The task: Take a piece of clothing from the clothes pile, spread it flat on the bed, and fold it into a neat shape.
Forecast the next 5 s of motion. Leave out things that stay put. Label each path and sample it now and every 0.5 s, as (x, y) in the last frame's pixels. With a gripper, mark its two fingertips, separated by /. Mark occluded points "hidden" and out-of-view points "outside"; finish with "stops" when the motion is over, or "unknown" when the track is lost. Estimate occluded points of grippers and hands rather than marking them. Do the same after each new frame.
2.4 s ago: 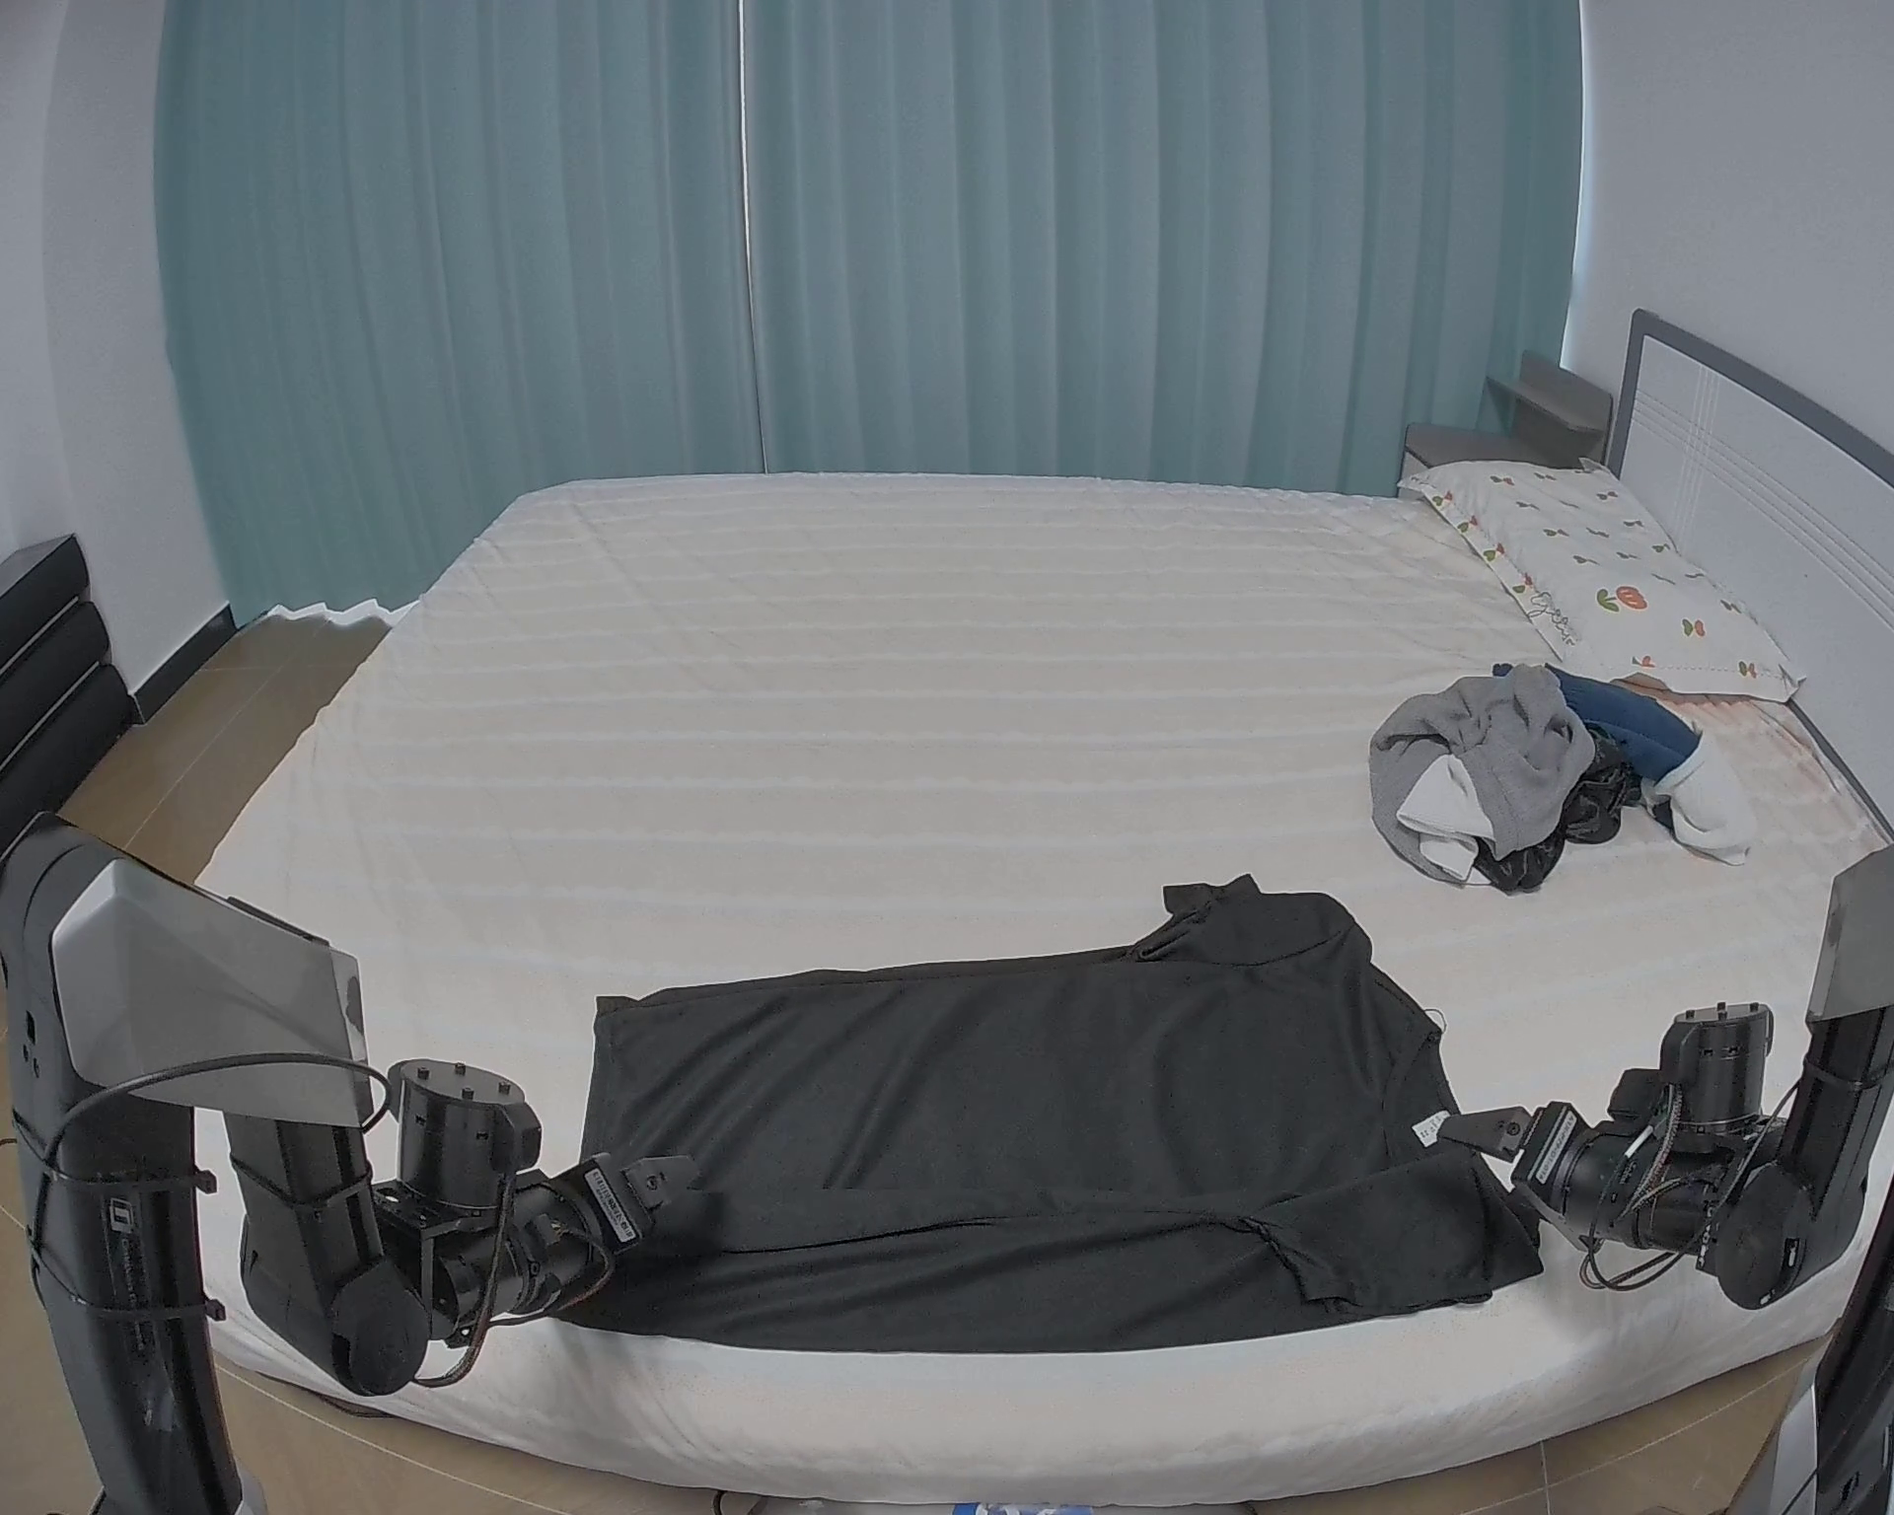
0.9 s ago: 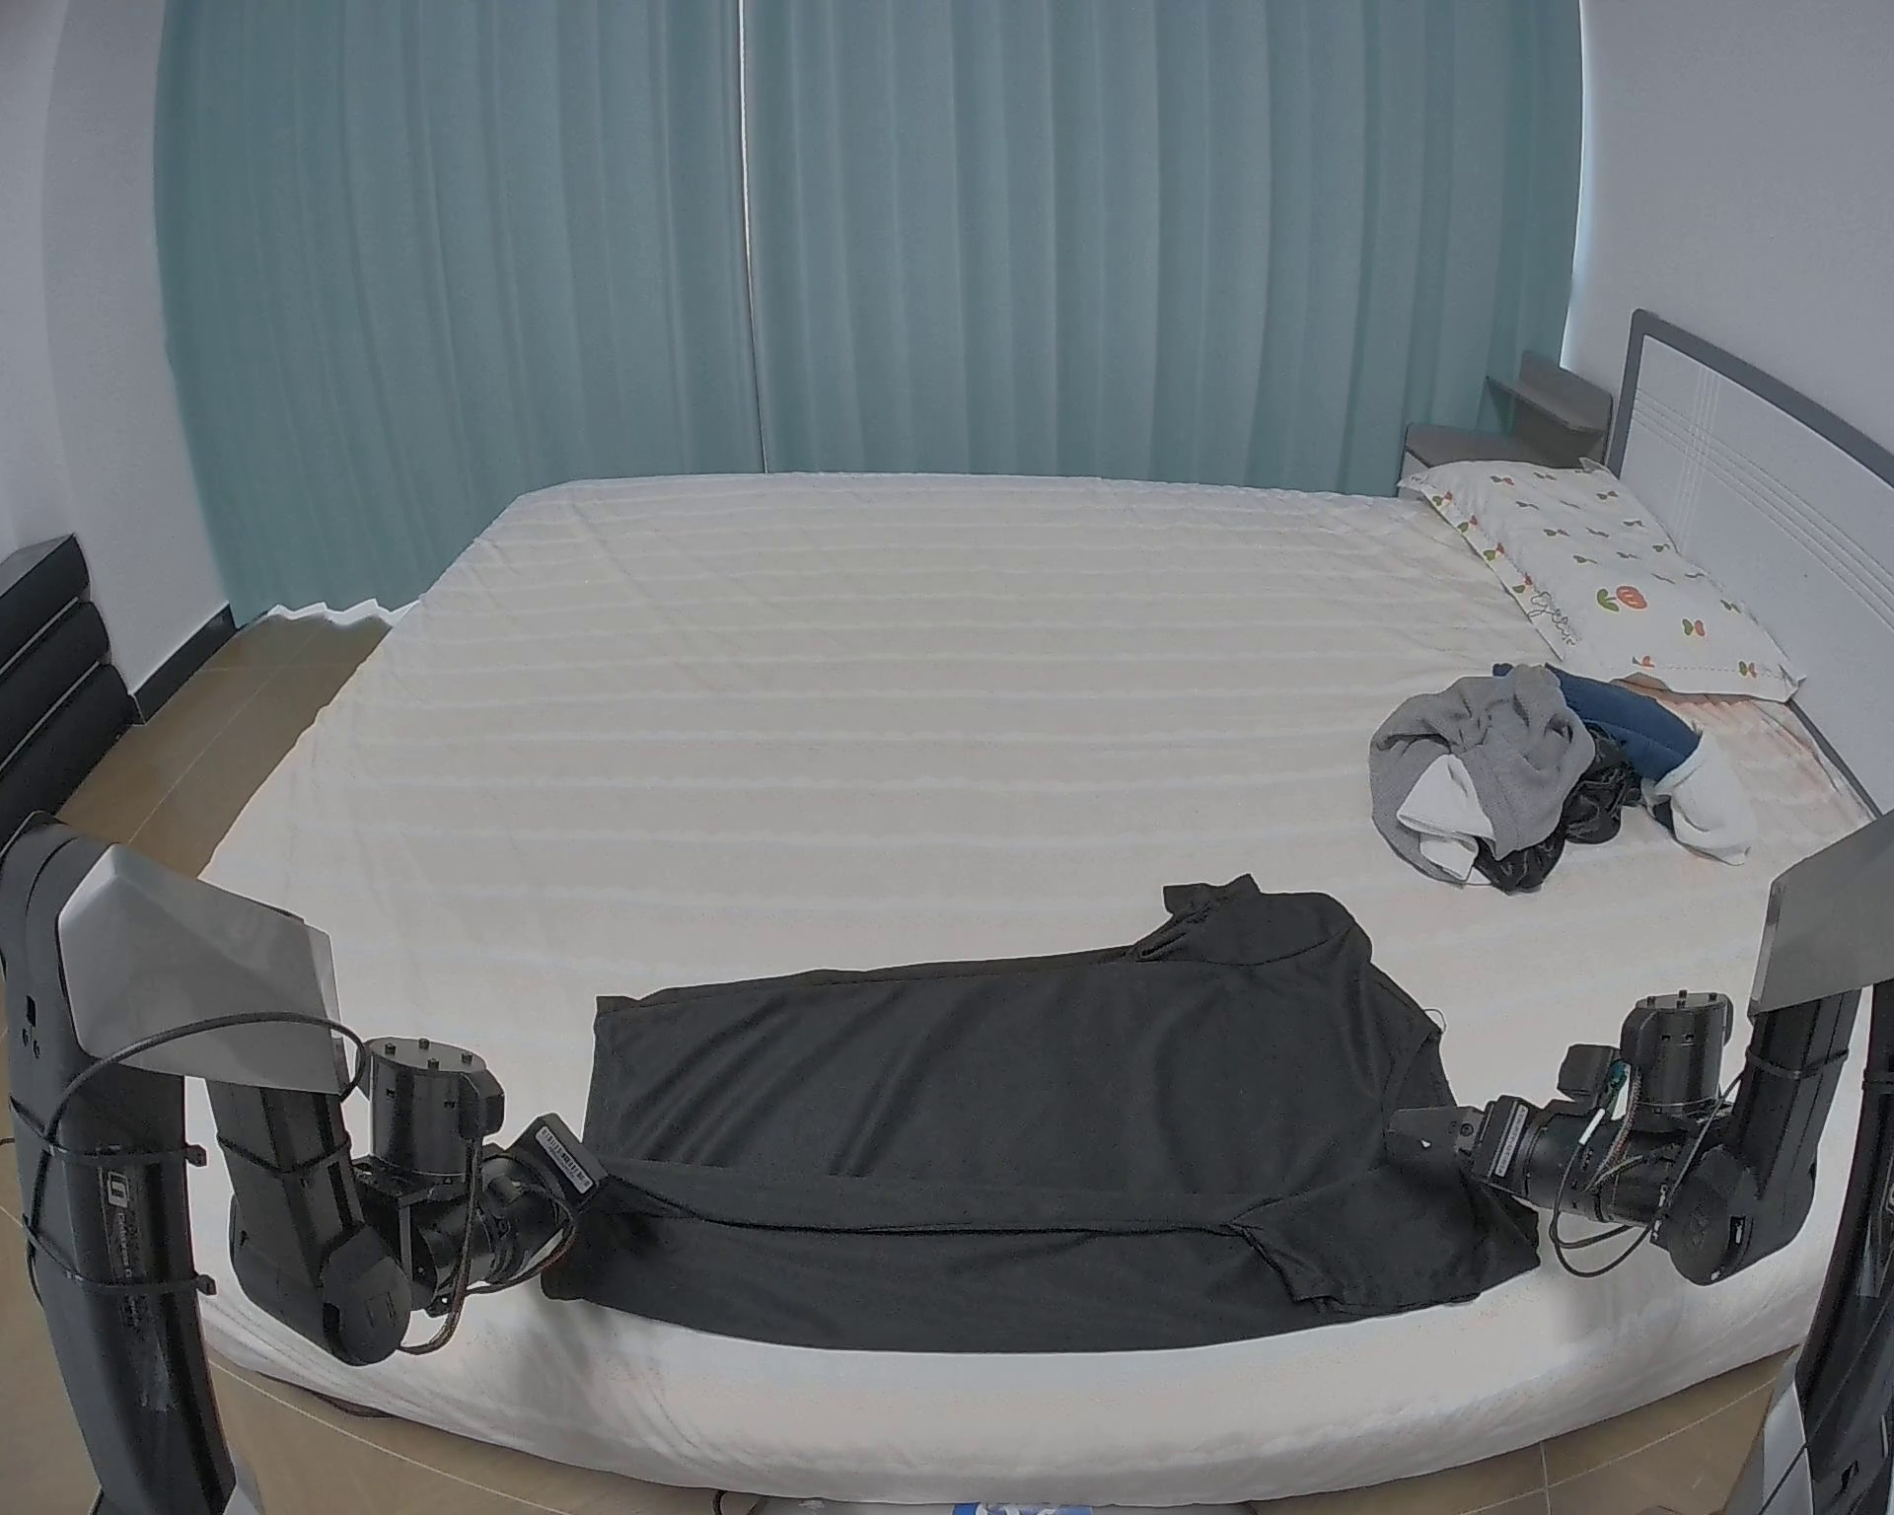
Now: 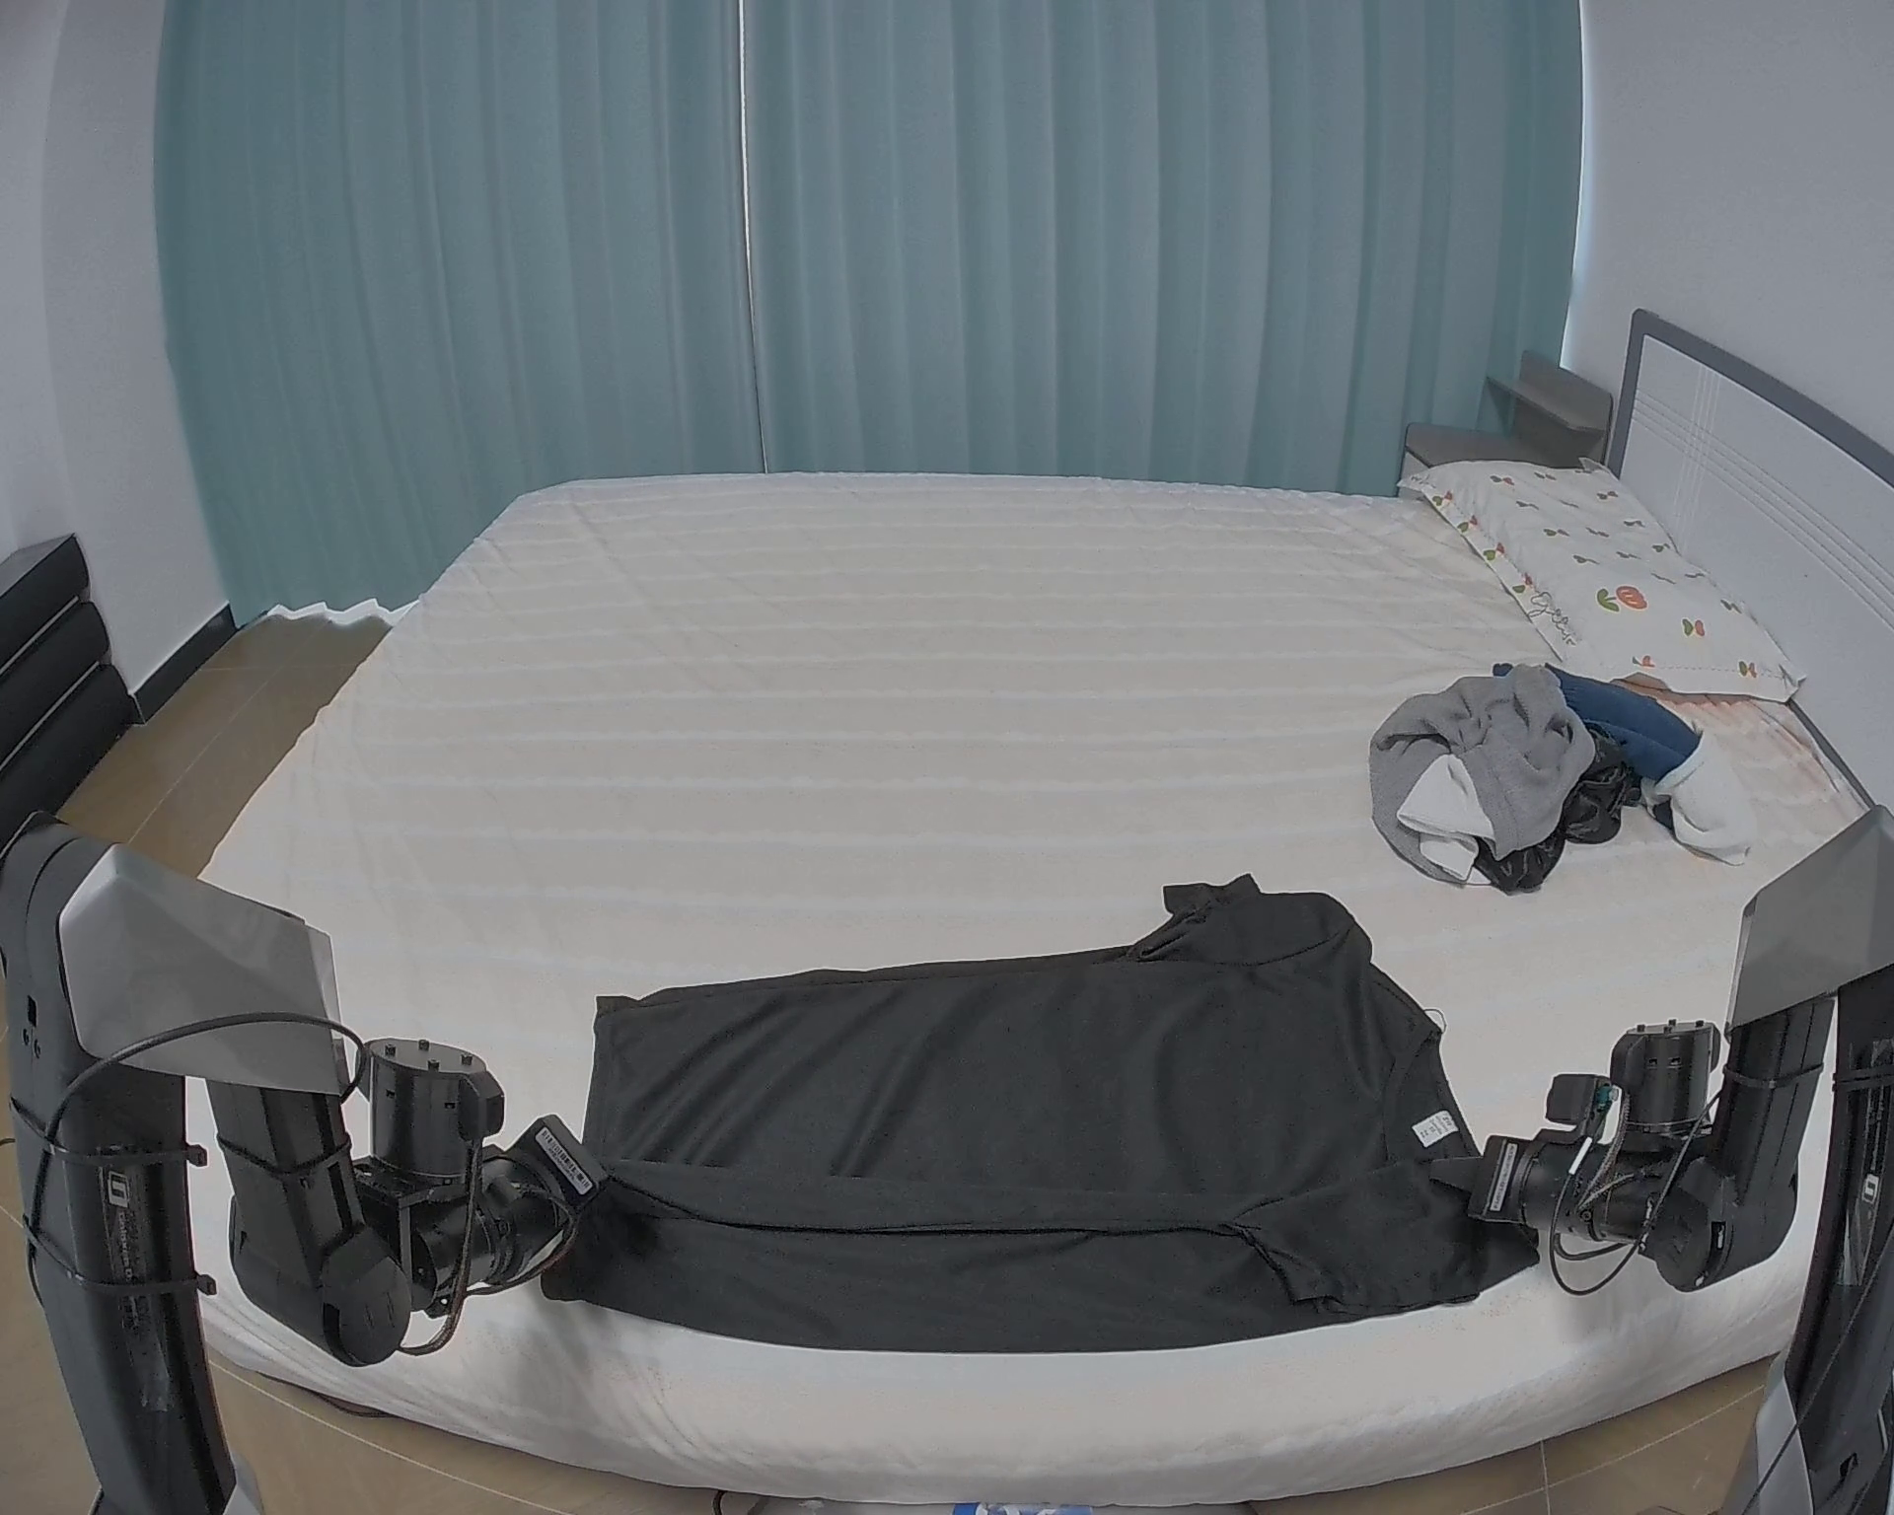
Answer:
robot's left gripper: (590, 1168)/(595, 1164) (576, 1155)/(580, 1150) (569, 1189)/(574, 1185) (570, 1167)/(575, 1163) (588, 1171)/(593, 1167) (590, 1177)/(594, 1172) (581, 1192)/(620, 1159) (531, 1197)/(614, 1117) (531, 1201)/(614, 1120) (542, 1205)/(624, 1124) (551, 1185)/(628, 1096)
robot's right gripper: (1439, 1154)/(1446, 1155) (1488, 1116)/(1491, 1117) (1538, 1110)/(1540, 1112) (1529, 1085)/(1532, 1086) (1459, 1105)/(1463, 1107) (1470, 1090)/(1473, 1092) (1457, 1105)/(1475, 1112) (1460, 1080)/(1525, 1120) stops

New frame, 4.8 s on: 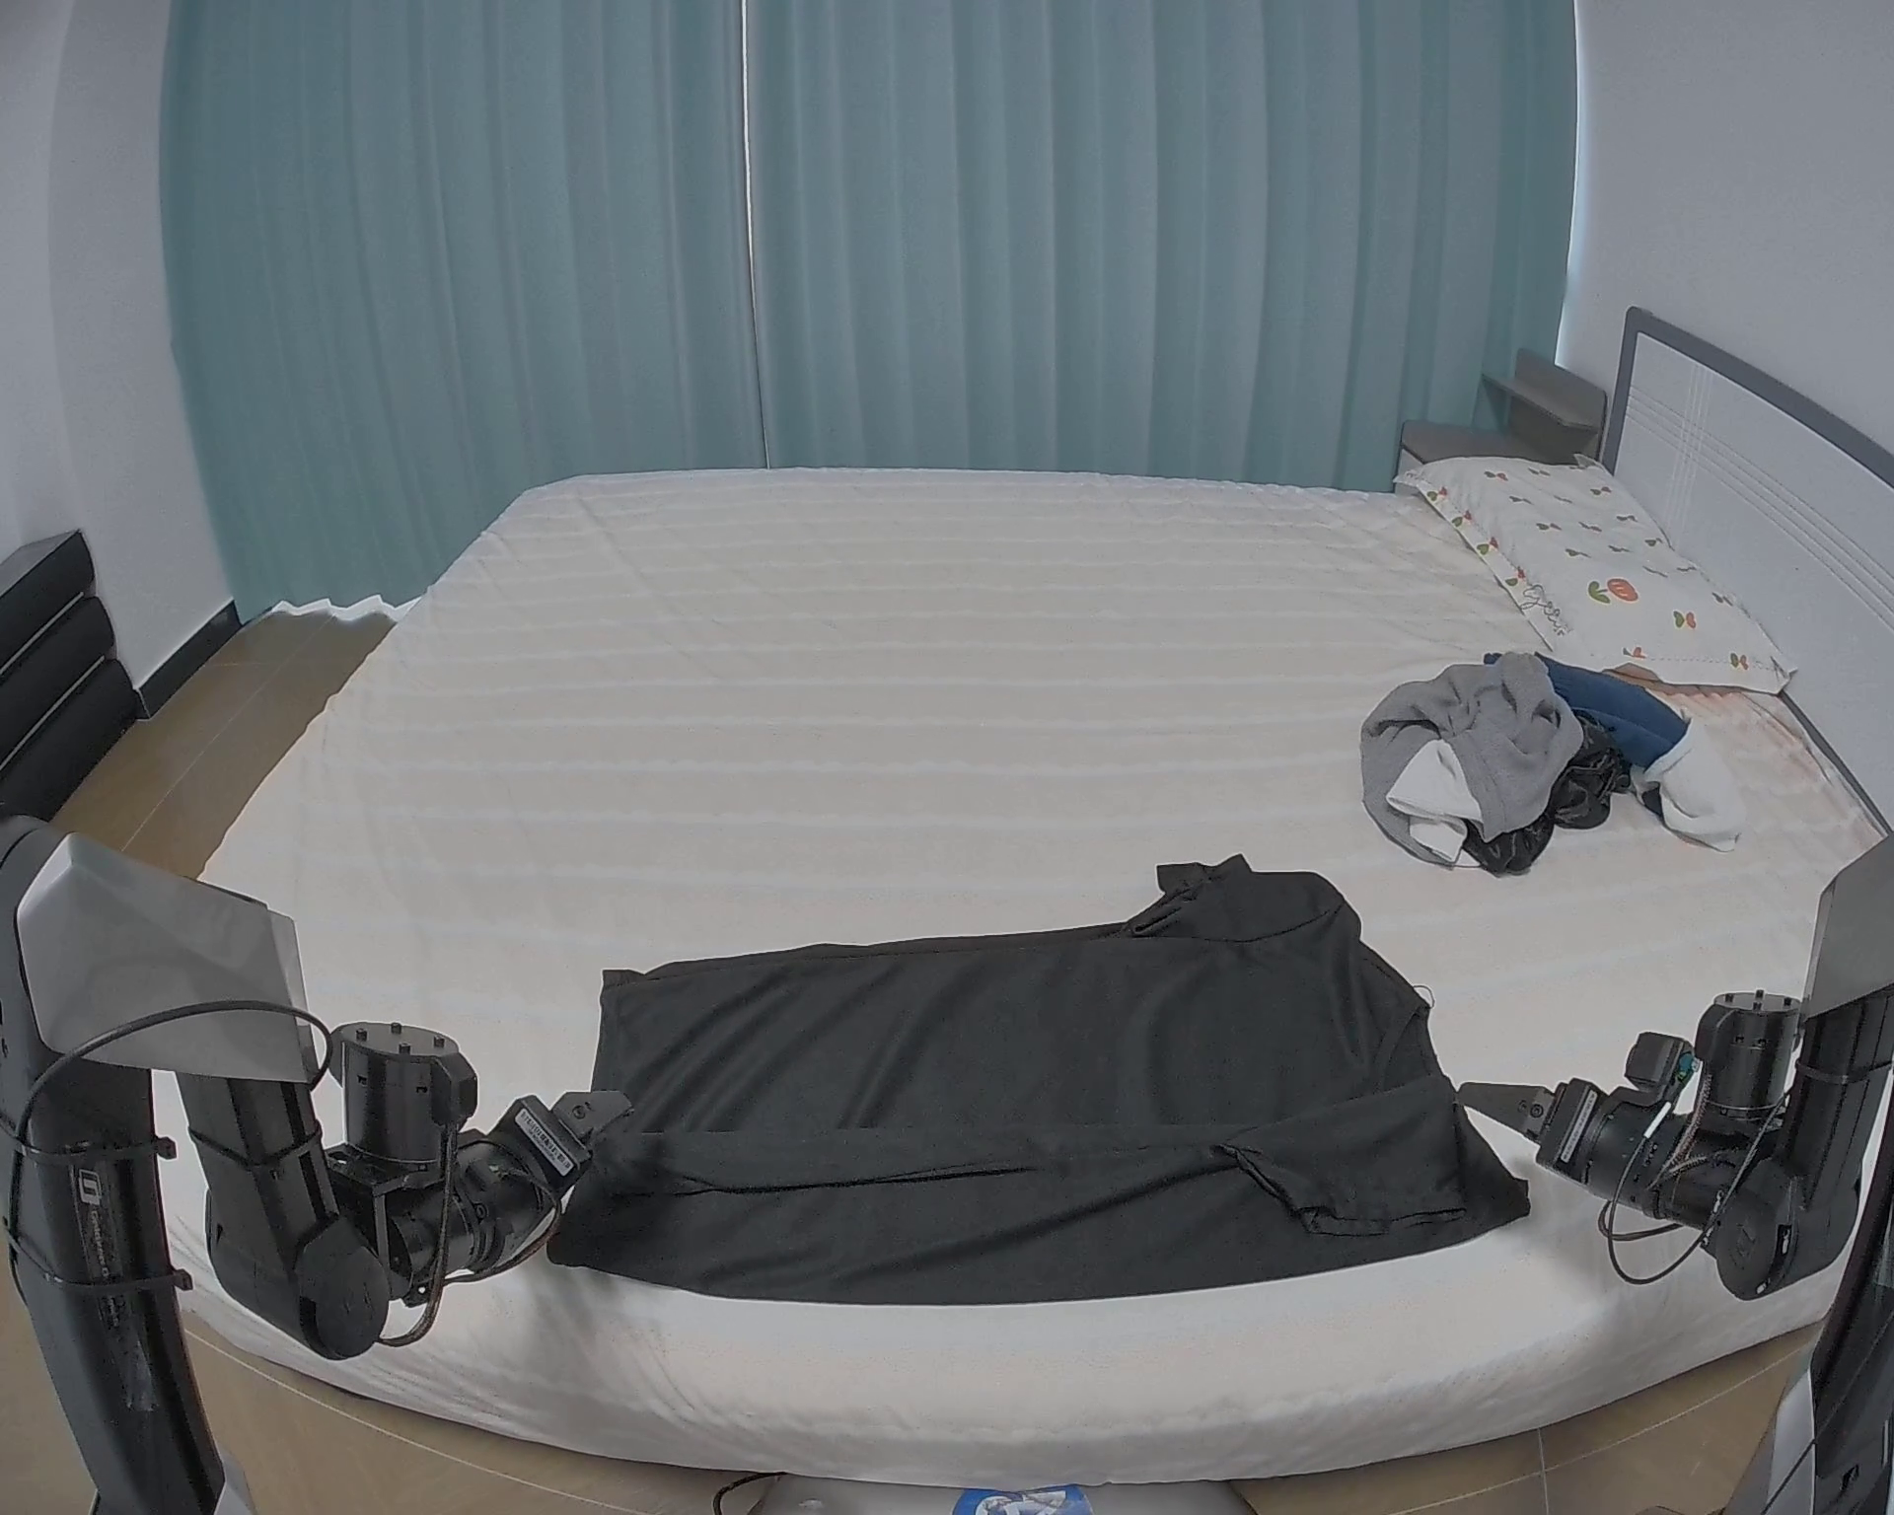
robot's left gripper: (546, 1190)/(623, 1102) (554, 1174)/(631, 1086) (551, 1071)/(628, 981) (565, 1003)/(648, 927) (588, 1028)/(672, 958) (620, 975)/(625, 970) (591, 957)/(595, 951) (578, 955)/(582, 950) (578, 955)/(582, 949) (569, 934)/(573, 929) (560, 921)/(563, 915)
robot's right gripper: (1469, 1080)/(1534, 1119) (1467, 1079)/(1532, 1118) (1467, 1082)/(1532, 1121) (1459, 1091)/(1525, 1129) (1470, 1068)/(1533, 1115) (1431, 998)/(1498, 1045) (1353, 912)/(1429, 957) (1311, 887)/(1388, 933) (1336, 897)/(1340, 900) (1374, 869)/(1378, 872) (1380, 880)/(1383, 883)

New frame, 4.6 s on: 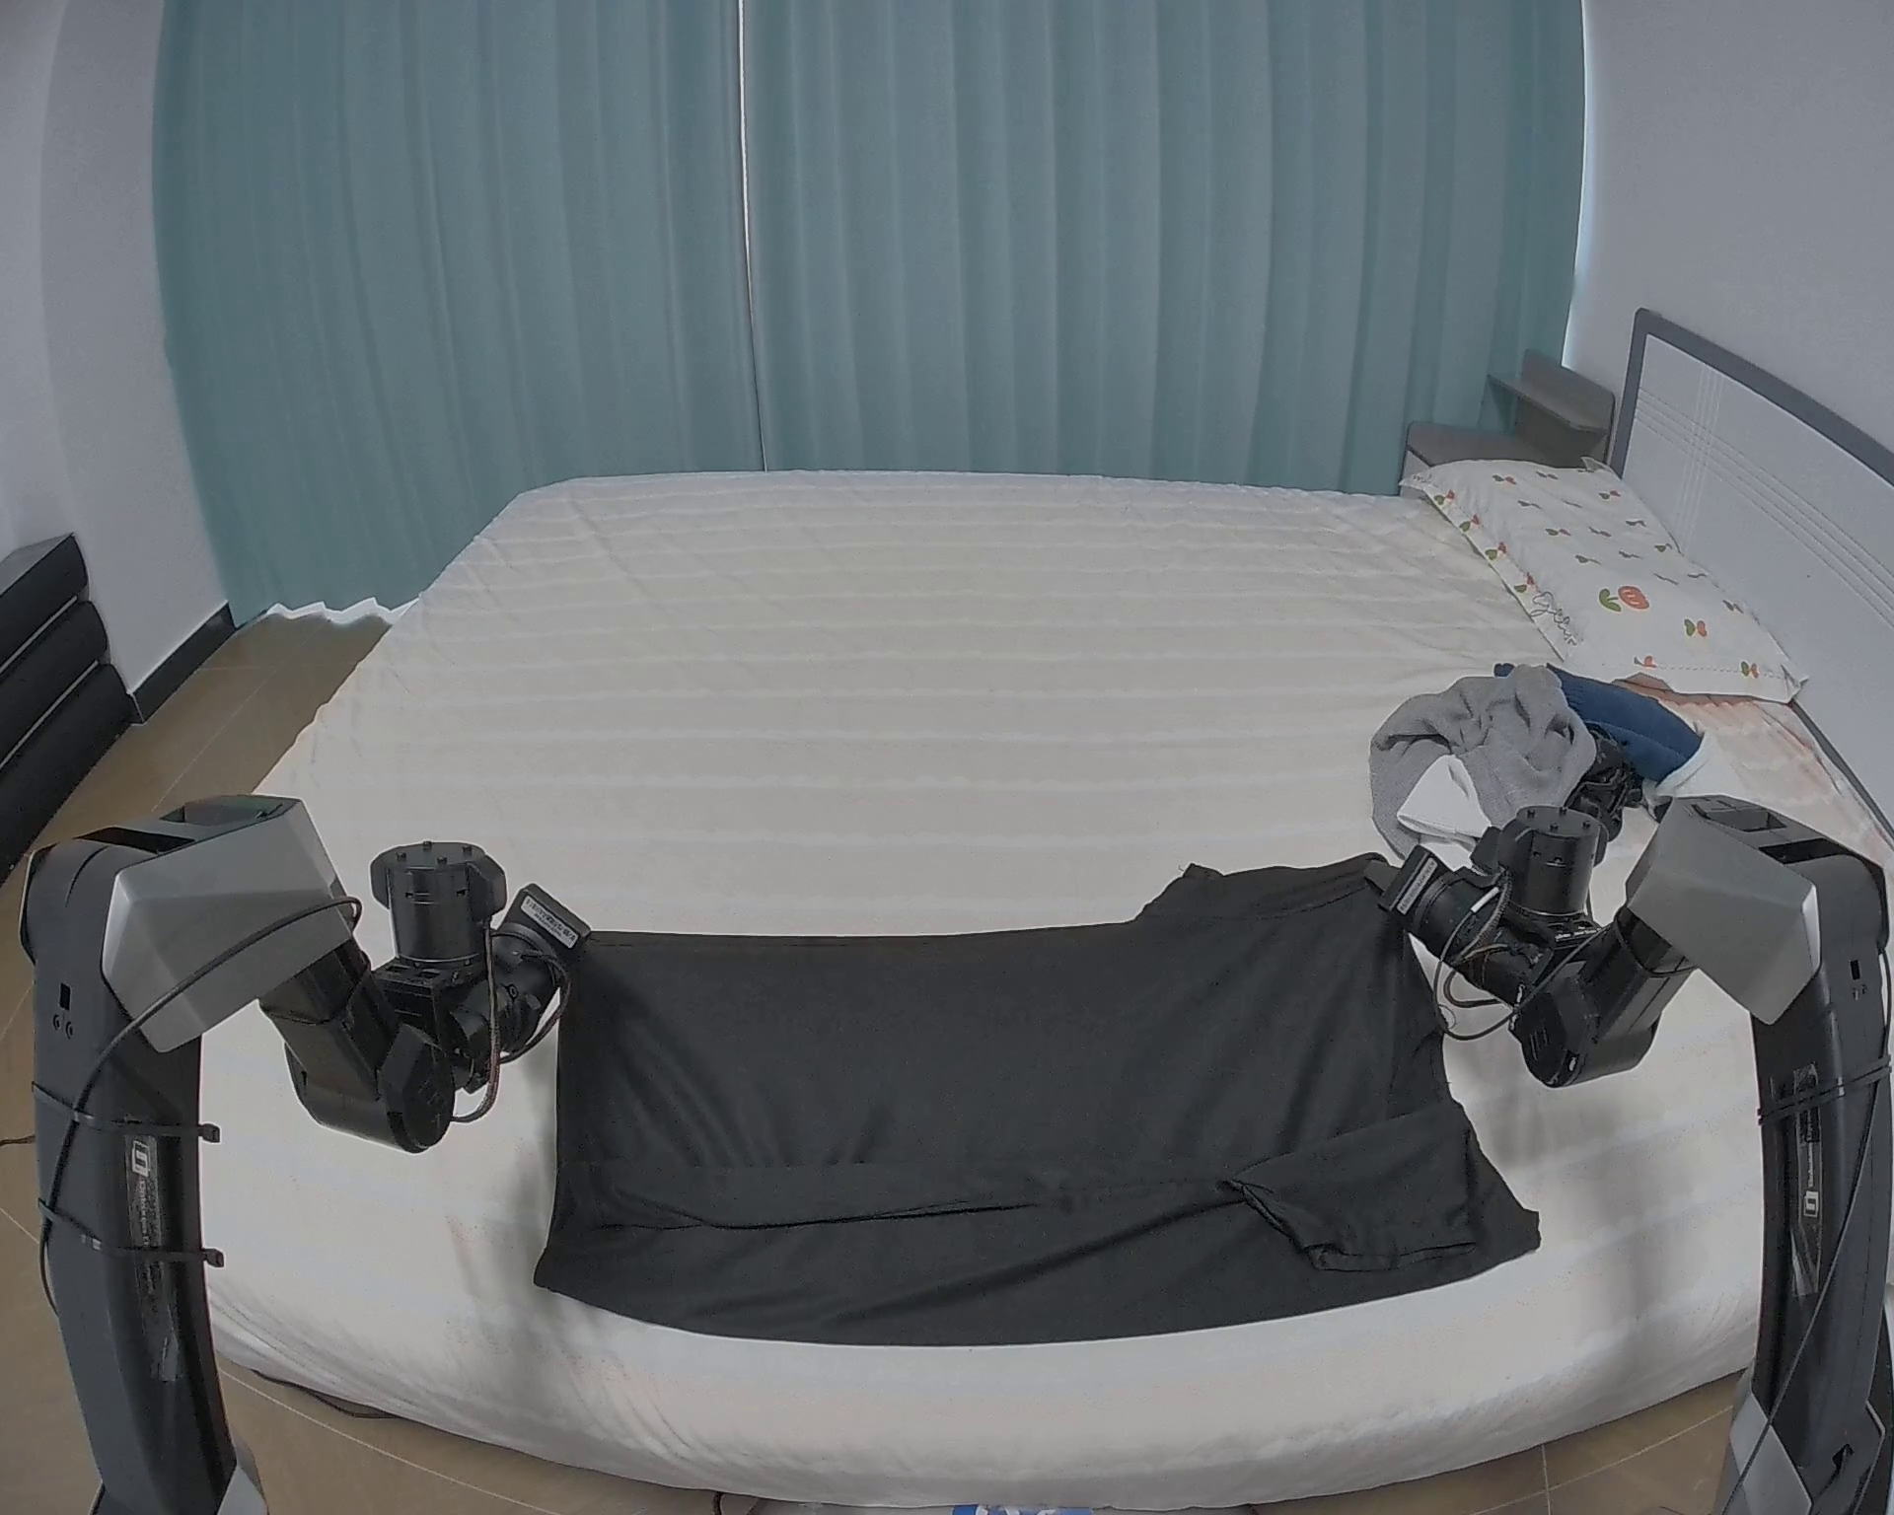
black T-shirt: (1042, 1104) (1037, 1114) (1033, 1124) (1029, 1131) (1027, 1133) (1027, 1133) (1027, 1123) (1027, 1118) (1038, 1149) (1057, 1178) (1065, 1187)
robot's left gripper: (565, 931)/(568, 925) (560, 923)/(563, 918) (550, 929)/(554, 924) (550, 933)/(553, 927) (552, 937)/(555, 931) (552, 936)/(555, 930) (548, 909)/(551, 903) (538, 908)/(542, 903) (529, 972)/(534, 968) (552, 1094)/(558, 1091) (517, 1137)/(599, 1096)
robot's right gripper: (1381, 860)/(1384, 863) (1379, 887)/(1382, 890) (1386, 915)/(1389, 918) (1337, 915)/(1374, 960) (1315, 897)/(1365, 953) (1345, 935)/(1348, 937) (1405, 846)/(1408, 849) (1406, 880)/(1409, 883) (1433, 948)/(1436, 951) (1438, 1078)/(1442, 1080) (1409, 1067)/(1475, 1096)

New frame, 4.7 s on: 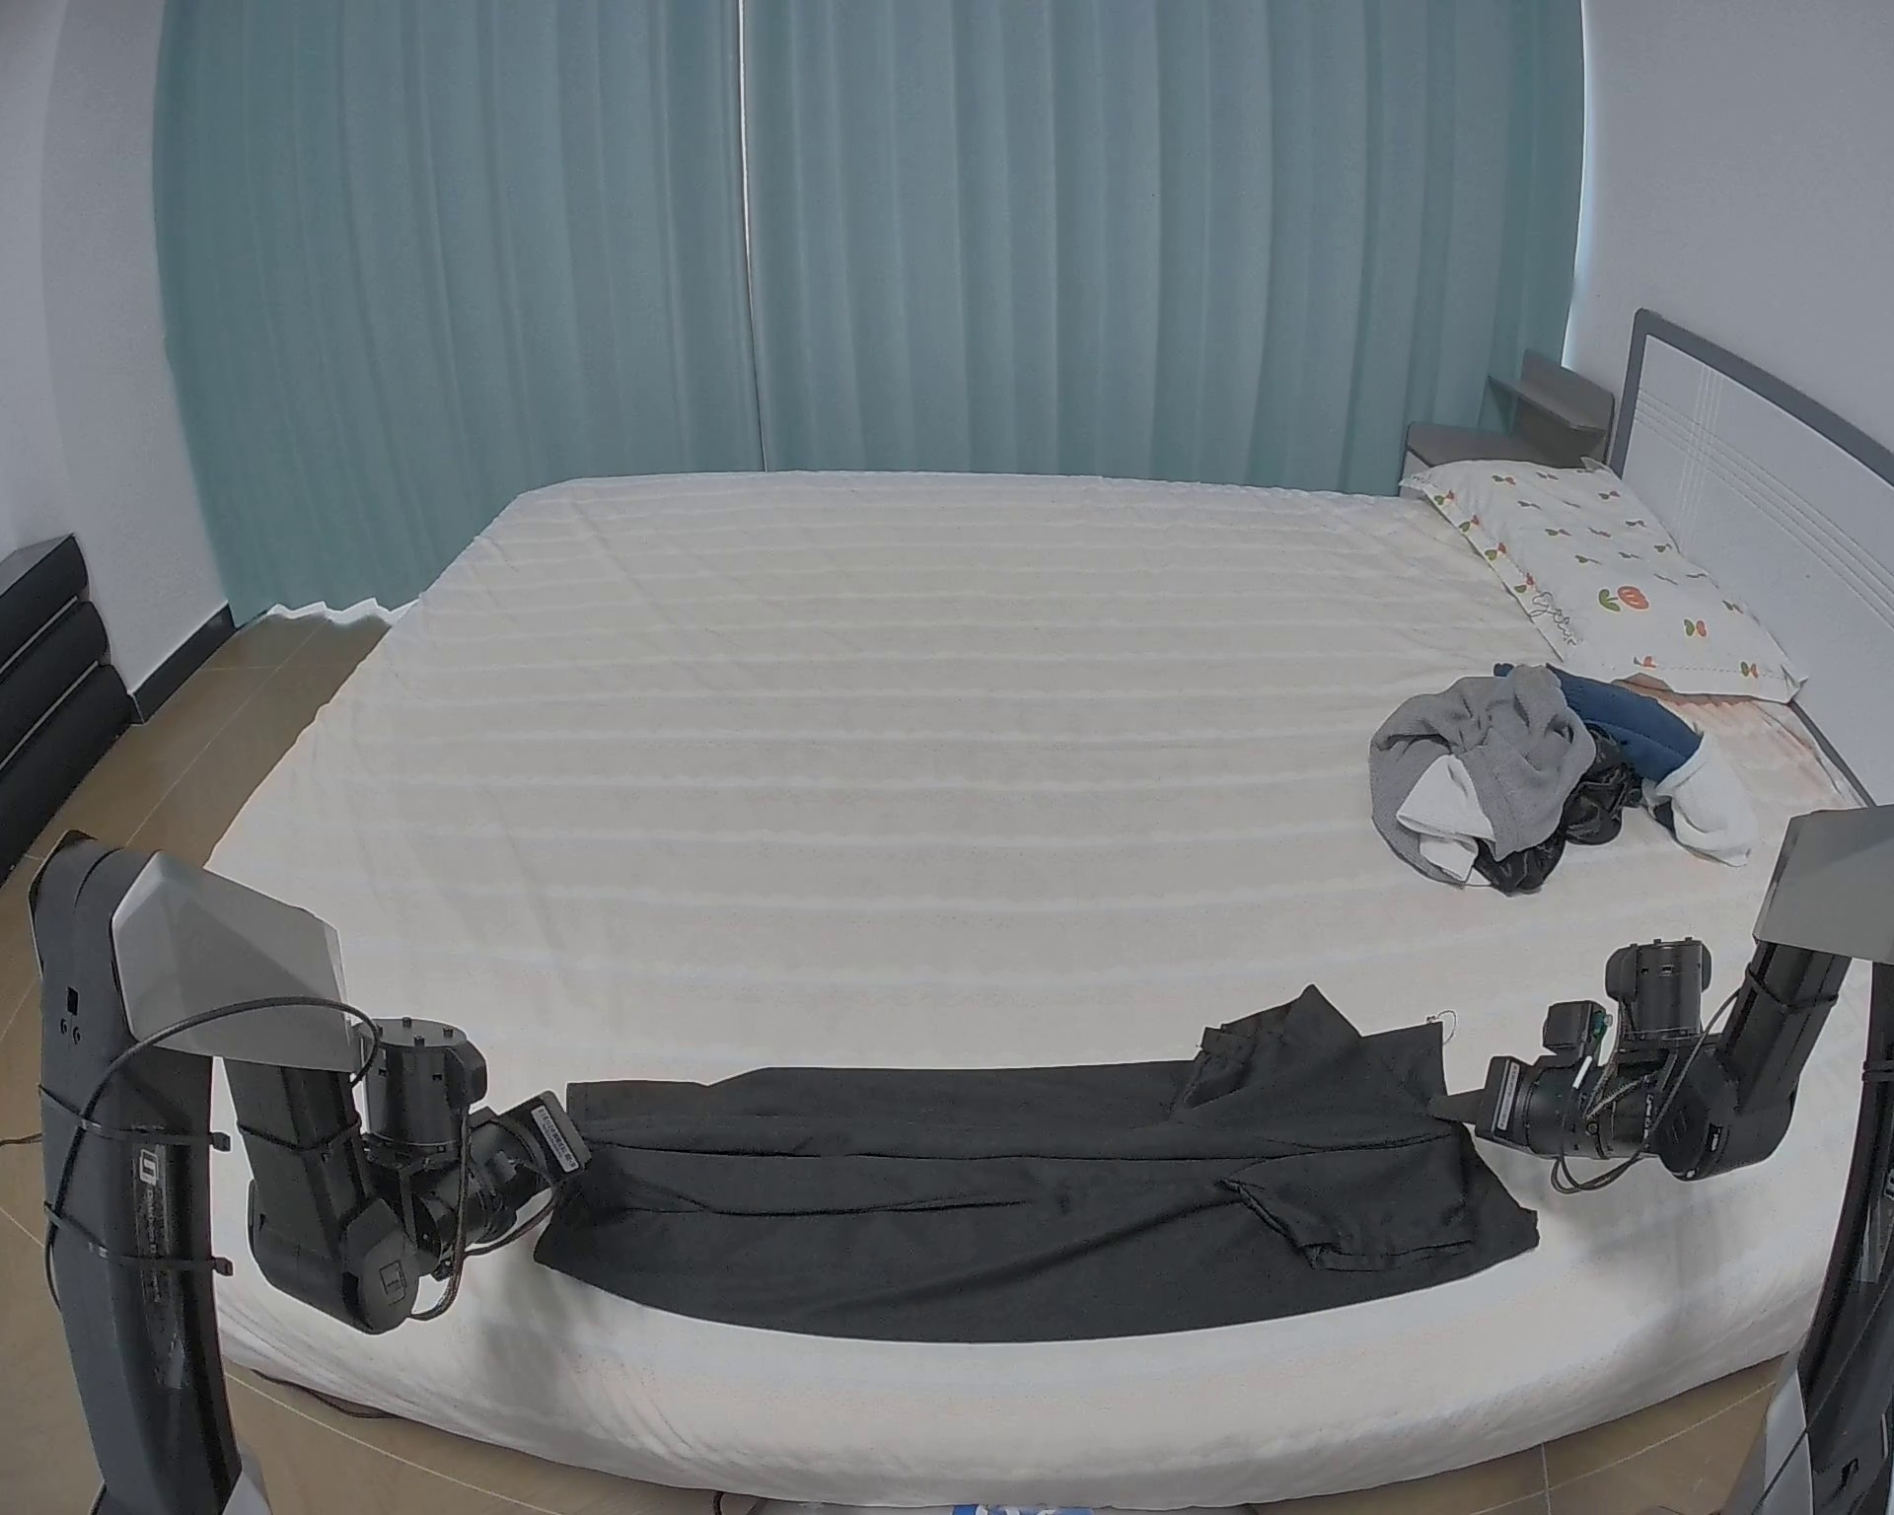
robot's left gripper: (558, 1123)/(564, 1119) (493, 1121)/(587, 1061) (525, 1047)/(601, 962) (584, 1096)/(660, 1007) (599, 1188)/(702, 1130) (574, 1170)/(679, 1113) (553, 1078)/(638, 997) (564, 1095)/(647, 1018) (569, 1098)/(646, 1028) (569, 1044)/(573, 1040) (549, 1026)/(553, 1021)
robot's right gripper: (1437, 1095)/(1443, 1097) (1417, 1031)/(1484, 1071) (1414, 1004)/(1477, 1056) (1412, 1015)/(1474, 1072) (1407, 1036)/(1470, 1094) (1409, 1037)/(1472, 1094) (1403, 1032)/(1468, 1089) stops

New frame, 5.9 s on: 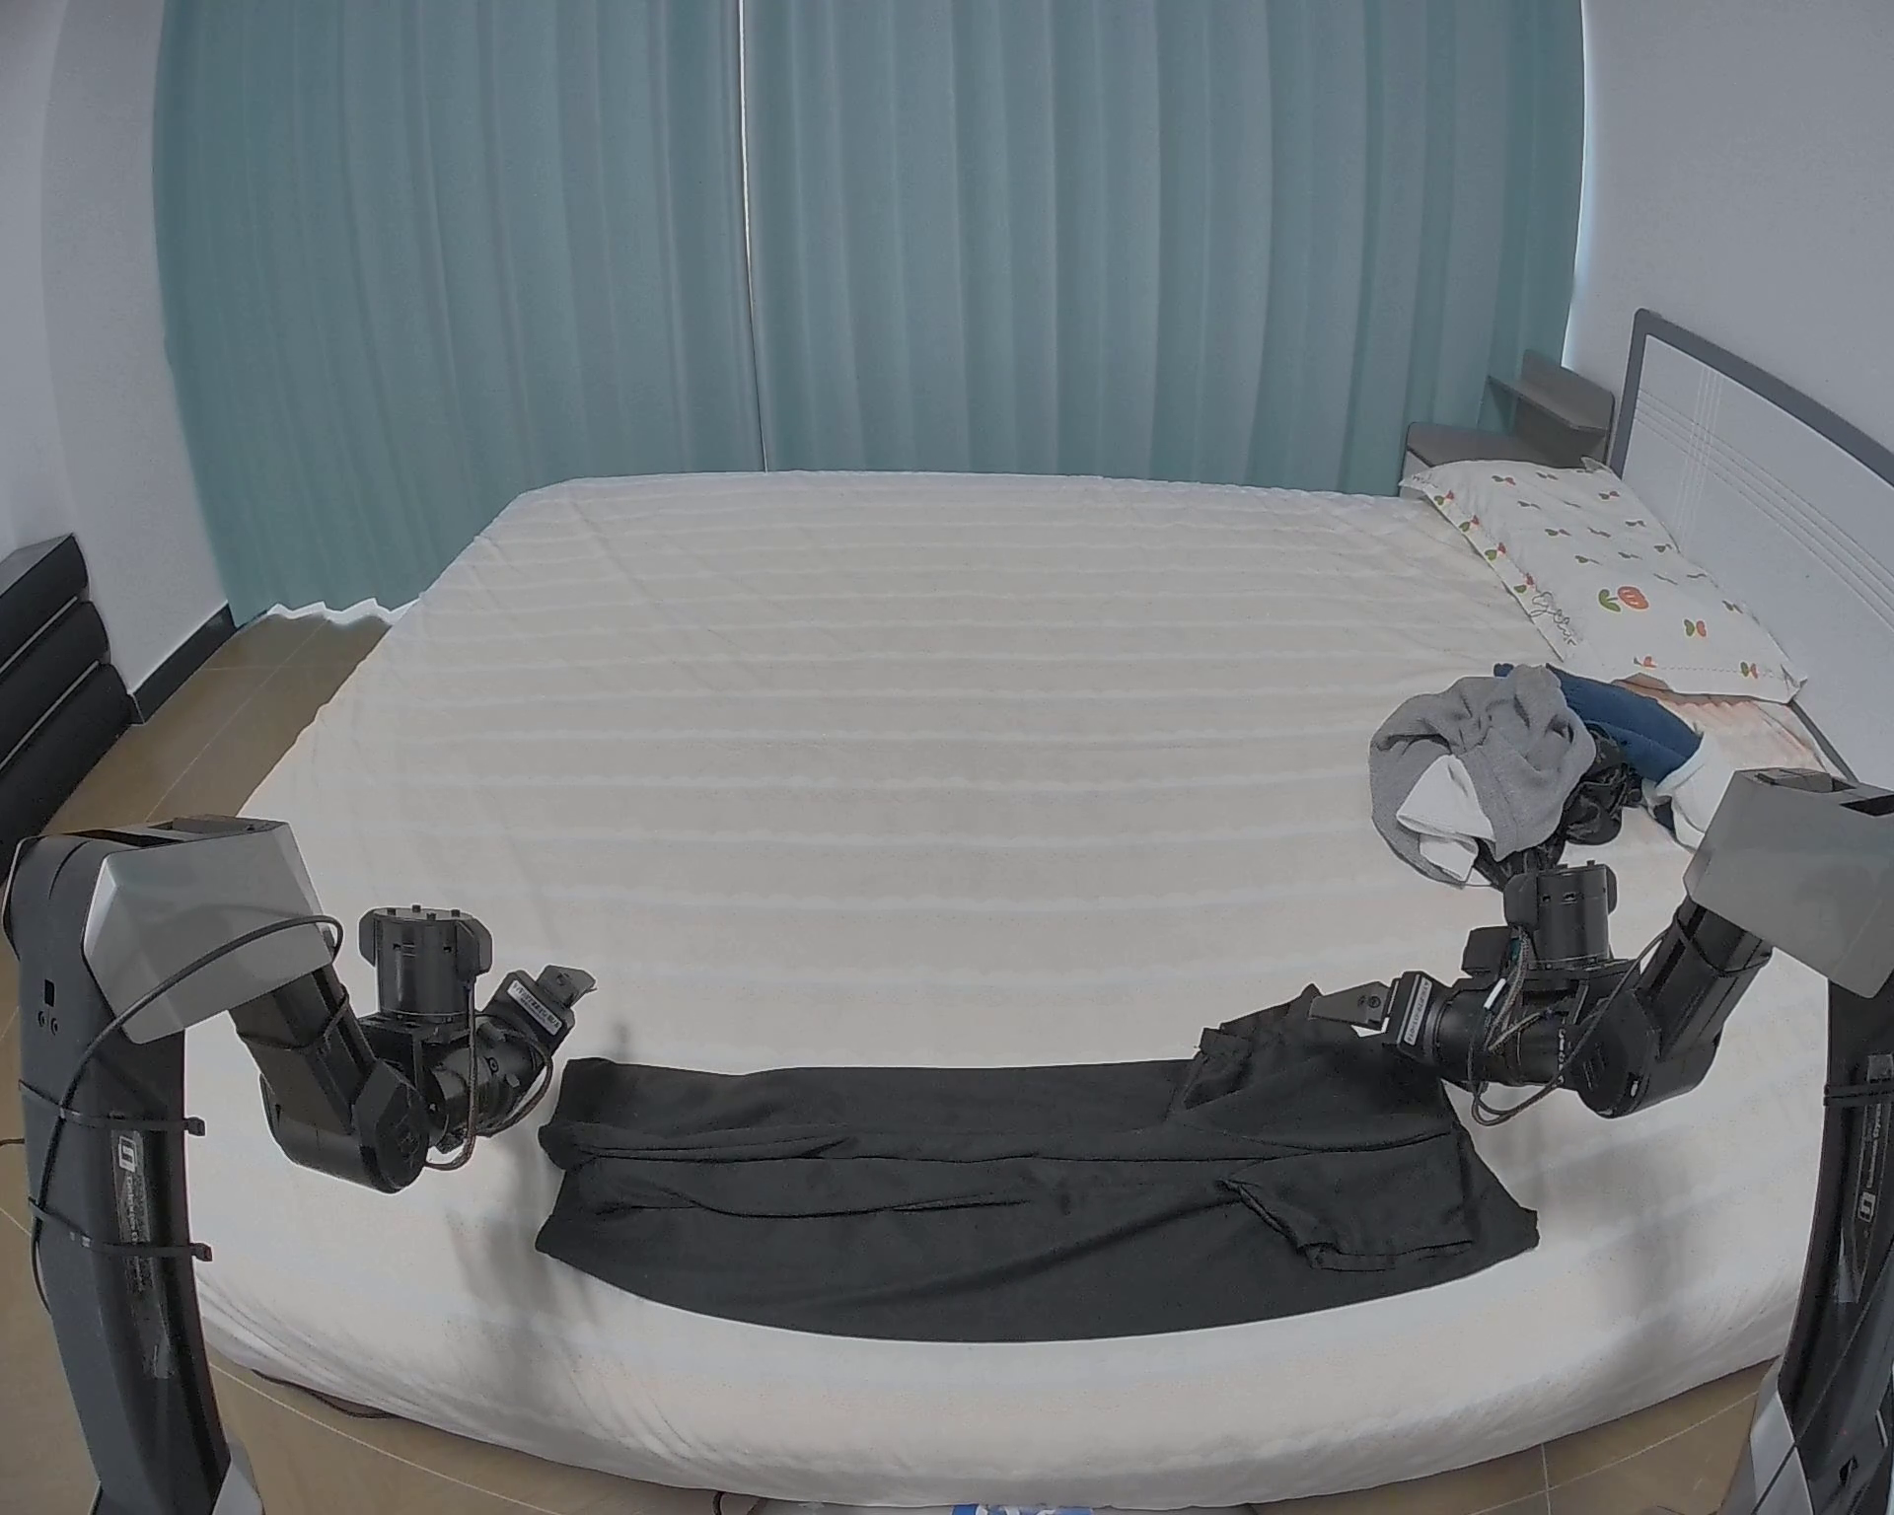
robot's right gripper: (1318, 997)/(1400, 1039) (1365, 1055)/(1370, 1057) (1401, 1045)/(1406, 1047) (1428, 1091)/(1432, 1092) (1385, 1058)/(1455, 1087) (1264, 1021)/(1357, 1059) (1157, 1042)/(1260, 1070) (1119, 993)/(1211, 1053) (1220, 932)/(1303, 1008) (1291, 953)/(1368, 1031) (1316, 980)/(1399, 1048)

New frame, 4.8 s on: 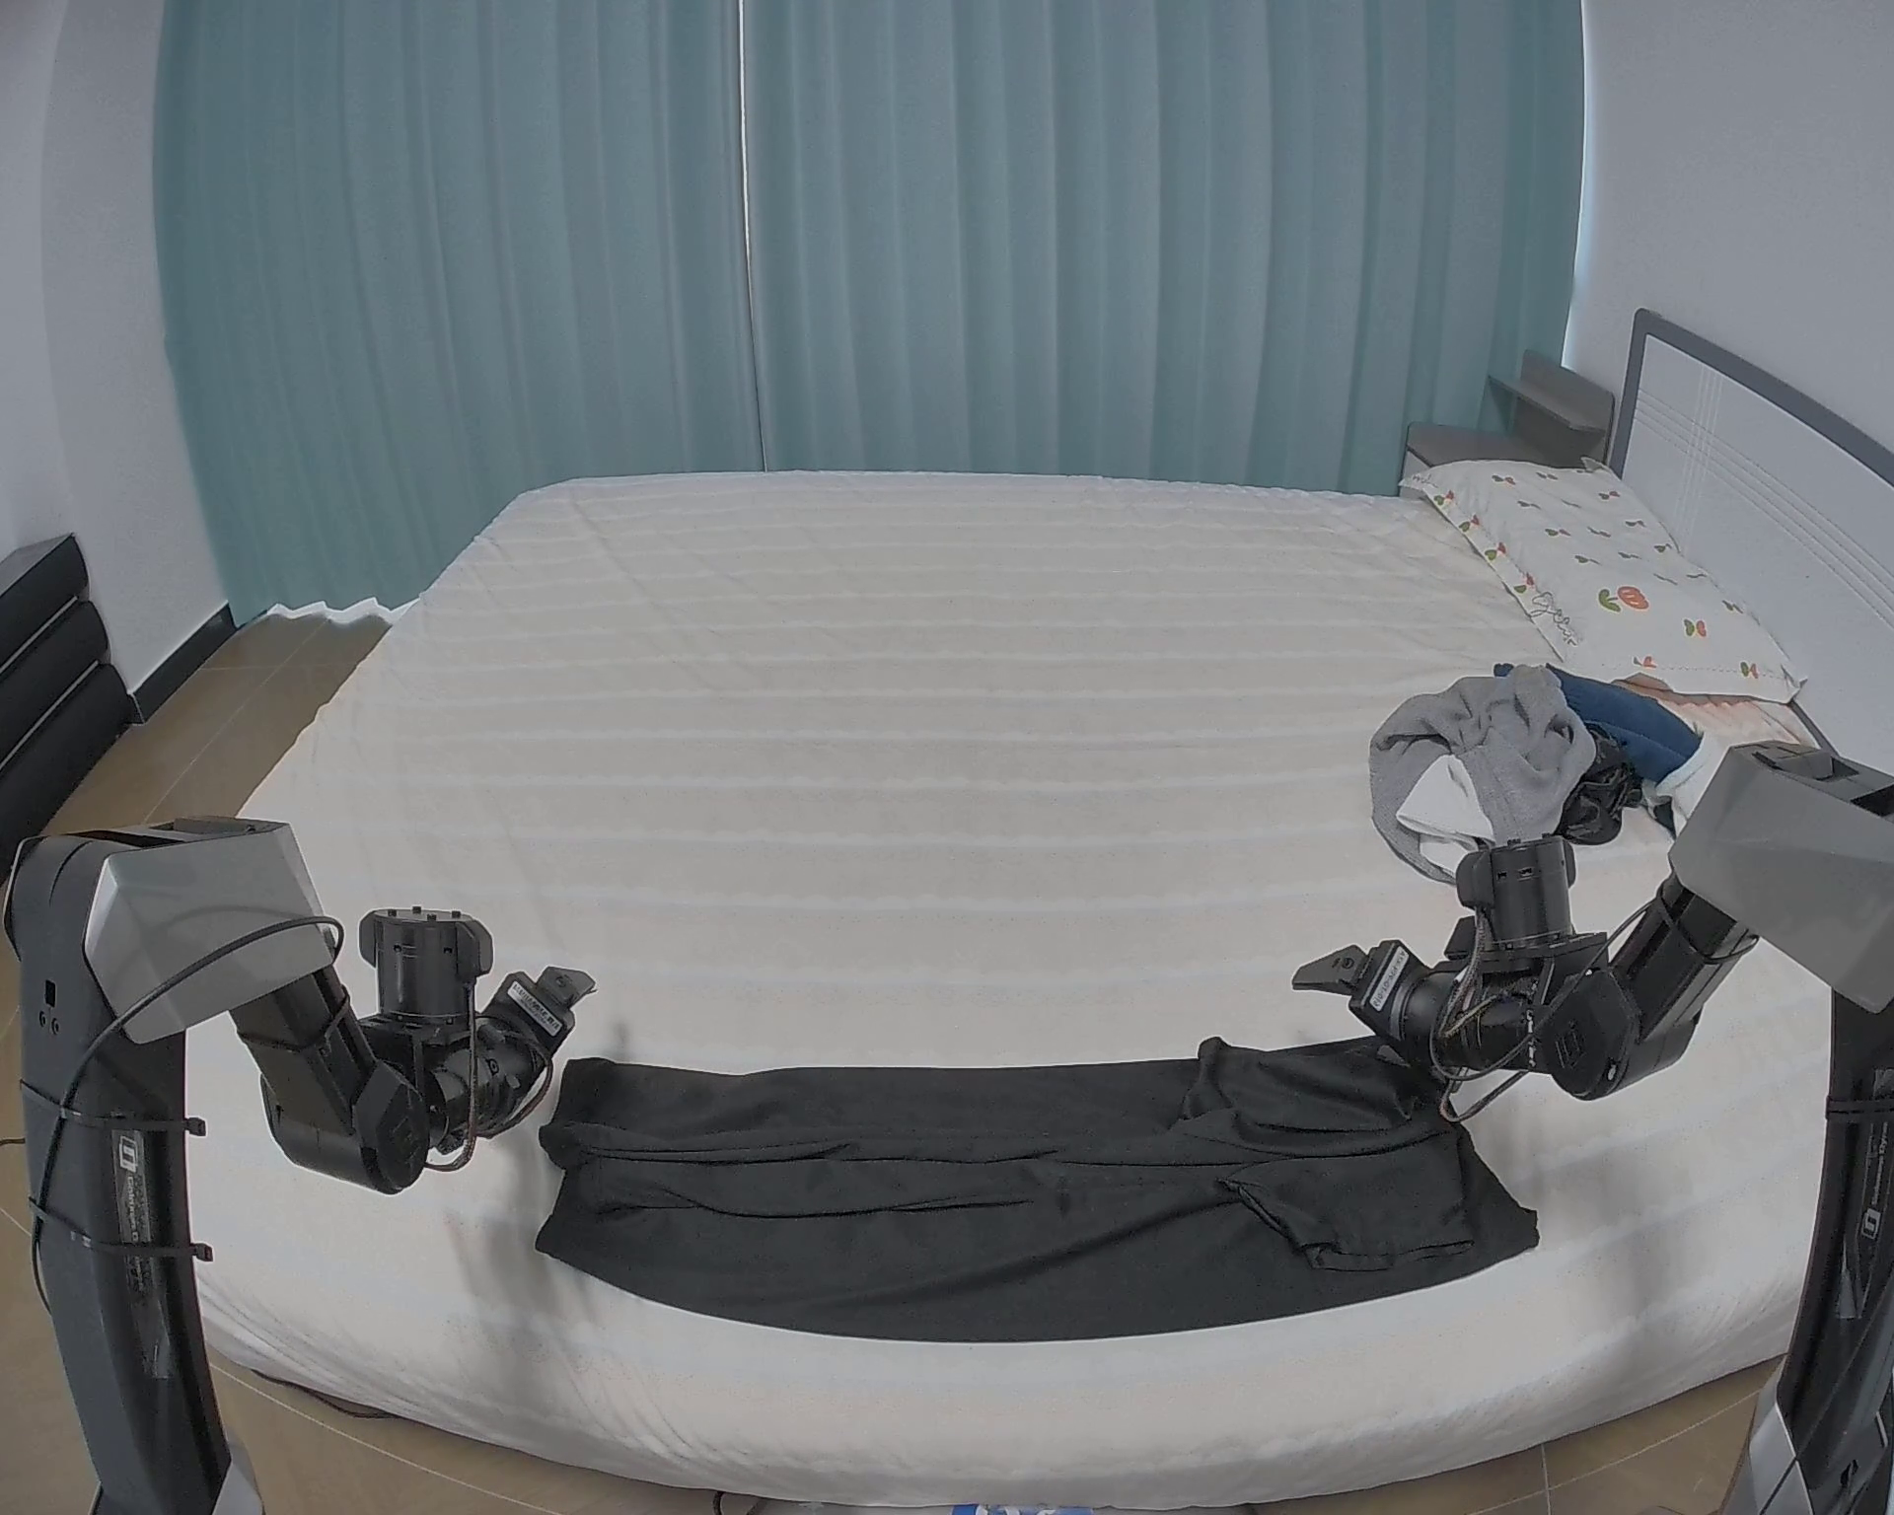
black T-shirt: (1048, 1187) (1048, 1187) (1048, 1187) (1048, 1187) (1048, 1187) (1048, 1187) (1048, 1187) (1046, 1185) (1045, 1184) (1045, 1181) (1034, 1146)
robot's left gripper: (522, 1075)/(587, 982) (521, 1074)/(586, 982) (521, 1074)/(586, 982) (521, 1080)/(586, 988) (510, 1152)/(603, 1075) (544, 1165)/(633, 1096) (568, 1070)/(574, 1064) (560, 1045)/(565, 1040) (560, 1045)/(566, 1040) (563, 1030)/(568, 1024) (554, 939)/(558, 933)
robot's right gripper: (1307, 967)/(1387, 1039) (1310, 1001)/(1392, 1067) (1371, 1015)/(1376, 1019) (1357, 987)/(1403, 1031) (1363, 963)/(1444, 1039) (1364, 995)/(1450, 1070) (1350, 1046)/(1448, 1114) (1328, 1063)/(1425, 1135) (1348, 1082)/(1388, 1114) (1376, 1050)/(1380, 1054) (1402, 940)/(1407, 945)

